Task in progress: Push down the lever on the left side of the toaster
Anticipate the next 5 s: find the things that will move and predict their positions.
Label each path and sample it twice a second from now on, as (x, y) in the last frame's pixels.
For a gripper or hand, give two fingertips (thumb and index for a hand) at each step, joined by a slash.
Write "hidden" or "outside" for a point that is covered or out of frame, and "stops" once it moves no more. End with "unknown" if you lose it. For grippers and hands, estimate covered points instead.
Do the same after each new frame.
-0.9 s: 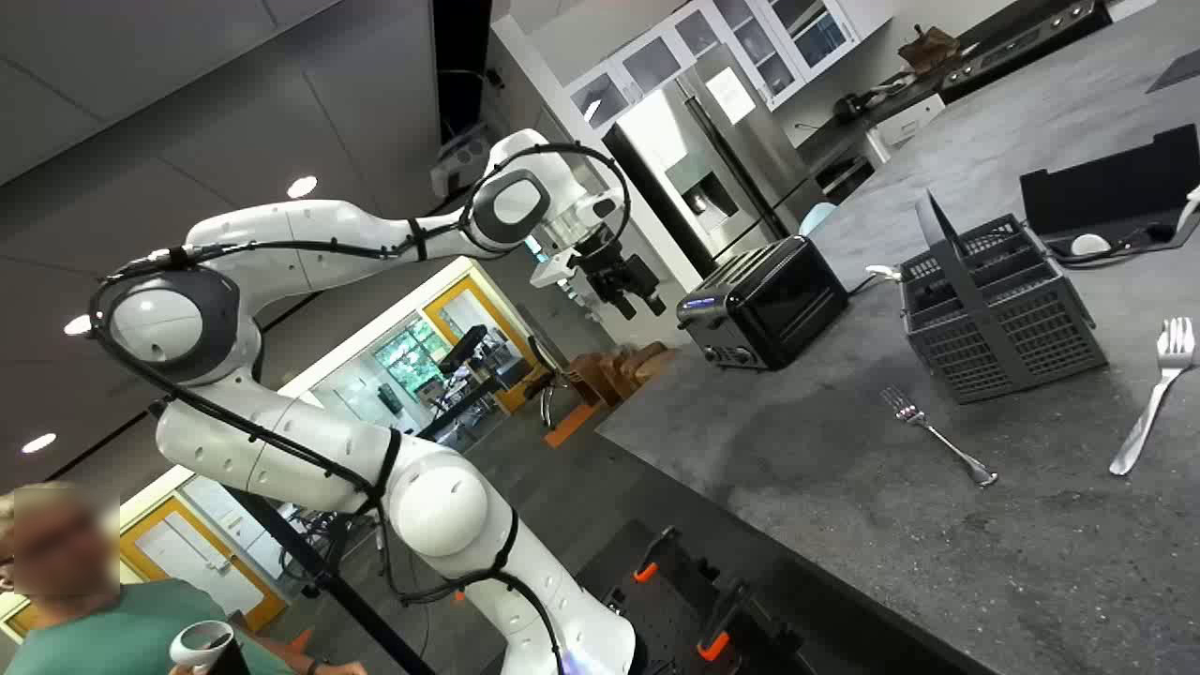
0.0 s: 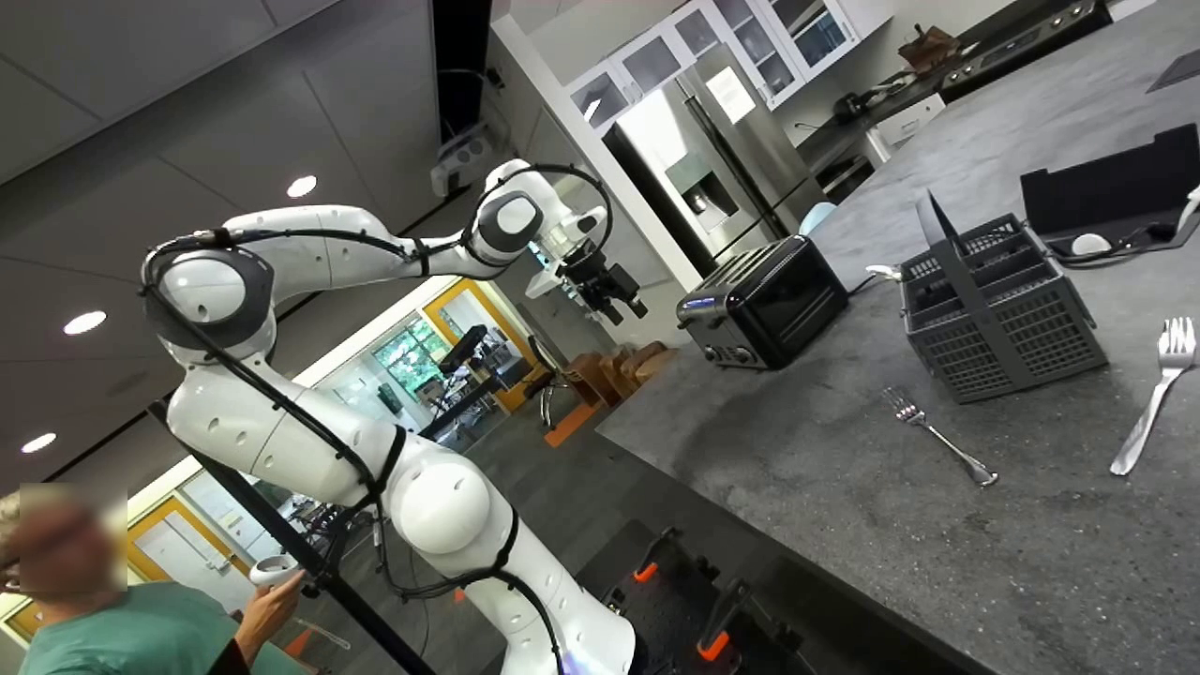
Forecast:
black toaster lever: (684, 324) (684, 324) (684, 324) (684, 324) (684, 324) (684, 324) (684, 324) (686, 327) (693, 337) (698, 343) (699, 345)
human hand on the left: (281, 583)/(306, 570) (297, 575)/(315, 569) (303, 572)/(319, 567) (272, 582)/(295, 571) (214, 637)/(231, 634) (222, 636)/(239, 630) (233, 634)/(251, 628) (244, 641)/(262, 636) (248, 658)/(265, 653) (253, 671)/(272, 668) outside
gripper: (644, 313)/(621, 321) (652, 306)/(628, 316) (664, 310)/(648, 318) (663, 311)/(662, 312) (666, 310)/(666, 310) (677, 323)/(676, 324) (678, 322)/(678, 322) (683, 326)/(683, 327) (690, 334)/(690, 334) (694, 340)/(694, 340) (696, 341)/(696, 341)

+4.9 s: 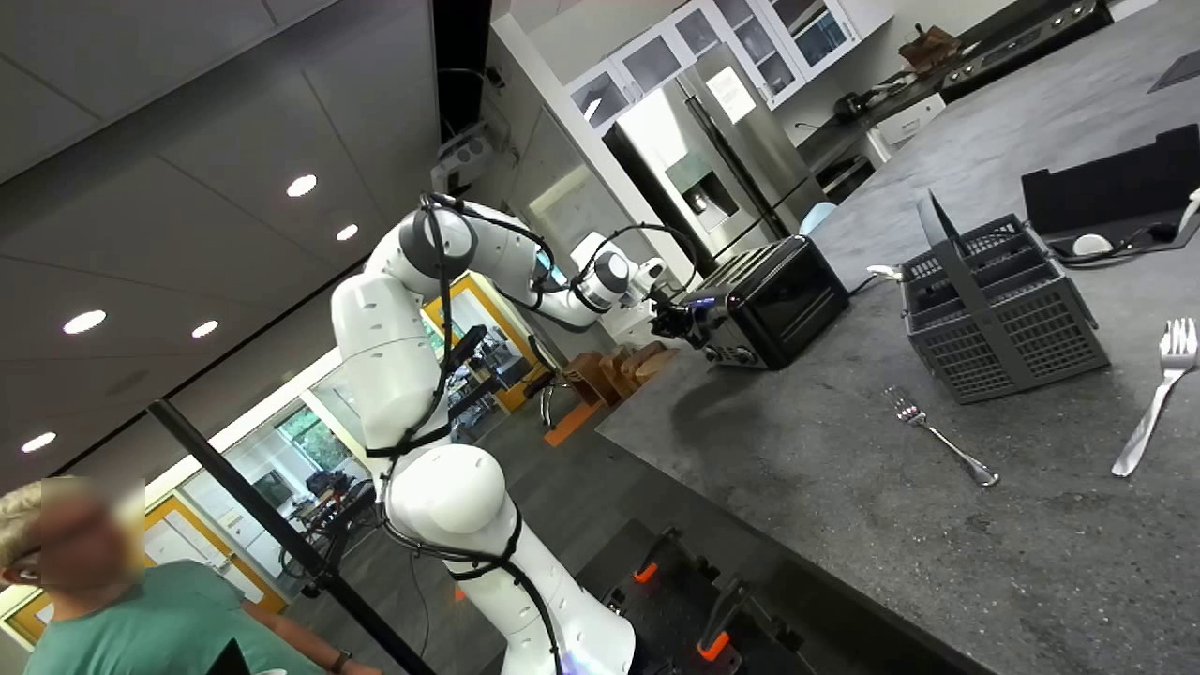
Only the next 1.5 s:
human hand on the left: outside outside (158, 649)/(178, 641) (96, 643)/(118, 634)
gripper: (695, 341)/(695, 341) (697, 343)/(696, 343) (694, 334)/(694, 334) (669, 306)/(669, 306)

